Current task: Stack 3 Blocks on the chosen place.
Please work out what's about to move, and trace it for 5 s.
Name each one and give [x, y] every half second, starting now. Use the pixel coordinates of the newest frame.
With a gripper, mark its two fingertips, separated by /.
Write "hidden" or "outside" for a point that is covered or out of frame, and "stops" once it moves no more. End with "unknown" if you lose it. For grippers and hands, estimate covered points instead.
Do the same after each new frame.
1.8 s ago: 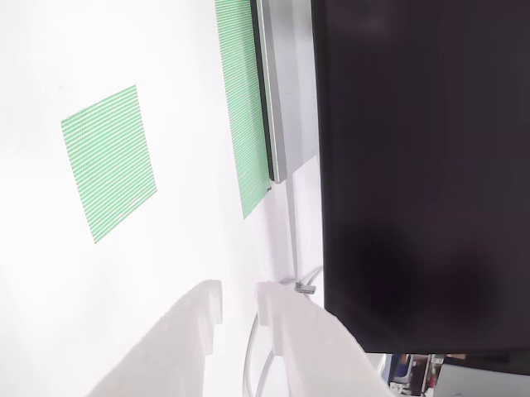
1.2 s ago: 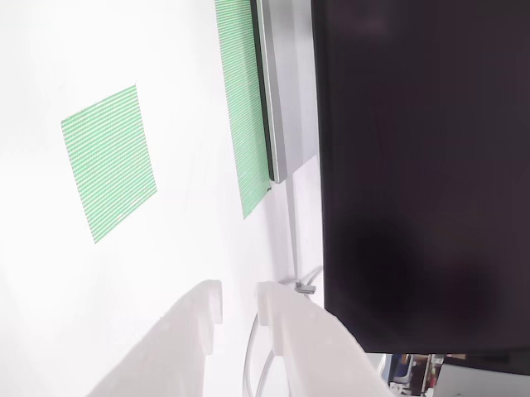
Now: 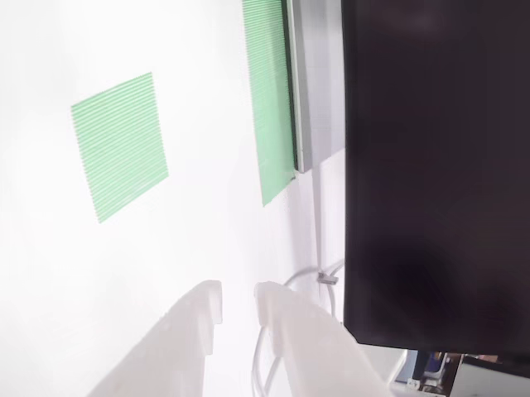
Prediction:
smooth black cube: hidden hidden hidden [69, 78] [239, 92] [318, 168] [331, 213] [330, 234] [327, 257] [323, 276] [322, 275]
smooth black cube: hidden hidden [278, 251] [383, 315] [449, 347] [473, 388] hidden hidden hidden hidden [465, 395]
white two-finger gripper: [218, 281]/[259, 283] [218, 281]/[272, 280] [218, 280]/[279, 279] [218, 281]/[285, 279] [218, 280]/[383, 275] [218, 280]/[417, 275] [218, 281]/[432, 277] [218, 281]/[459, 280] [215, 281]/[445, 279] [212, 280]/[435, 277] [211, 280]/[434, 276]

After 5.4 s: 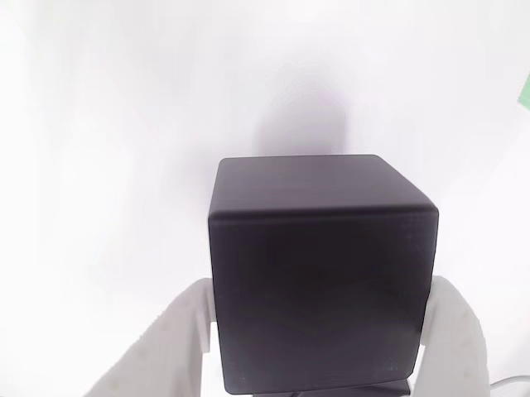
smooth black cube: [322, 275] [322, 275] [322, 275] [322, 275] [322, 273] [322, 270] [342, 270] [356, 270] hidden hidden hidden
textured black cube with seam: hidden hidden hidden hidden hidden hidden hidden hidden hidden [304, 131] [333, 181]
white two-finger gripper: [211, 279]/[434, 276] [211, 279]/[434, 277] [211, 279]/[434, 277] [211, 280]/[434, 277] [211, 280]/[435, 277] [210, 280]/[435, 277] [215, 280]/[470, 282] [218, 280]/[496, 286] stops

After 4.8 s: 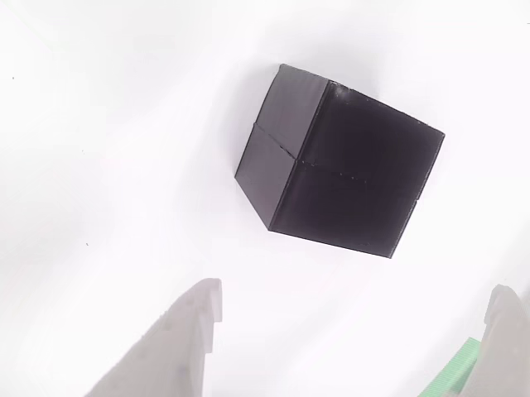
smooth black cube: hidden hidden hidden hidden hidden hidden [195, 198] [261, 174] [277, 174] [277, 176] [278, 178]
textured black cube with seam: [338, 161] [325, 211] [351, 254] [335, 263] [321, 270] [321, 270] [321, 270] [321, 270] [321, 270] [322, 263] [322, 256]
smooth black cube: hidden hidden hidden hidden hidden hidden [98, 395] [124, 395] [131, 395] stops
white two-finger gripper: [218, 280]/[498, 285] [218, 280]/[498, 286] [218, 280]/[494, 285] [213, 279]/[460, 281] [210, 279]/[434, 277] [210, 279]/[434, 277] [210, 279]/[434, 276] [210, 279]/[434, 277] [210, 279]/[434, 277] [212, 279]/[443, 278] [215, 279]/[451, 278]

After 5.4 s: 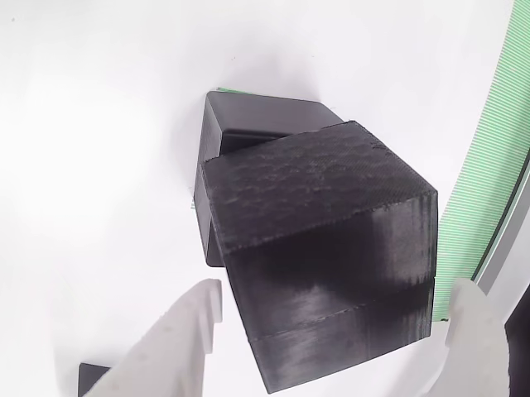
smooth black cube: [278, 179] hidden hidden hidden hidden hidden hidden hidden hidden [229, 125] [223, 111]
textured black cube with seam: [323, 251] hidden hidden hidden hidden hidden hidden hidden hidden [276, 165] [271, 150]
smooth black cube: [128, 395] [199, 341] [271, 285] [343, 228] [340, 261] [332, 278] [325, 275] stops

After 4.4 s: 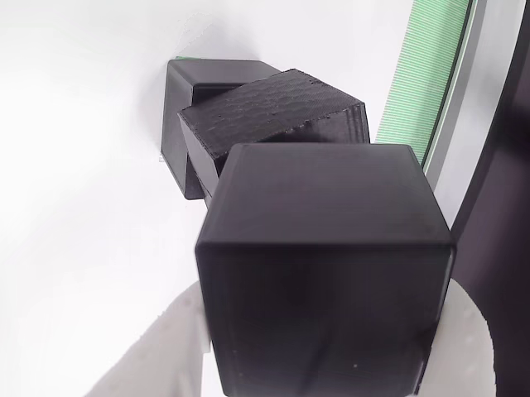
smooth black cube: [230, 127] [224, 114] [234, 109] [245, 111] [240, 99] hidden hidden hidden hidden hidden hidden
textured black cube with seam: [277, 168] [272, 153] [286, 148] [297, 150] [295, 142] [308, 28] [364, 0] [403, 0] [396, 52] [368, 91] [345, 104]
smooth black cube: [325, 271] [326, 271] [328, 280] [327, 287] [325, 284] stops
white two-finger gripper: [209, 279]/[448, 278] [209, 279]/[450, 278] [209, 279]/[462, 280] [209, 279]/[466, 280] [209, 279]/[460, 279] stops

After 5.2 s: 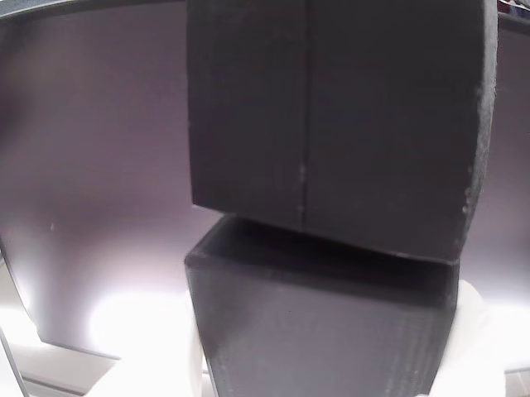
smooth black cube: hidden hidden hidden hidden [449, 0] [482, 0] [528, 0] hidden hidden hidden hidden
textured black cube with seam: [340, 108] [362, 56] [391, 39] [429, 16] [497, 80] [528, 87] hidden hidden hidden hidden hidden
smooth black cube: [325, 281] hidden hidden [69, 34] [243, 160] [303, 194] [350, 198] [320, 197] [310, 245] [319, 256] [328, 263]
white two-finger gripper: [209, 279]/[460, 280] [216, 281]/[467, 282] [218, 281]/[467, 281] [219, 278]/[467, 279] [218, 274]/[467, 274] [218, 274]/[467, 274] [218, 279]/[467, 279] [218, 280]/[483, 282] [218, 280]/[485, 283] [217, 280]/[489, 284] [217, 280]/[469, 280]

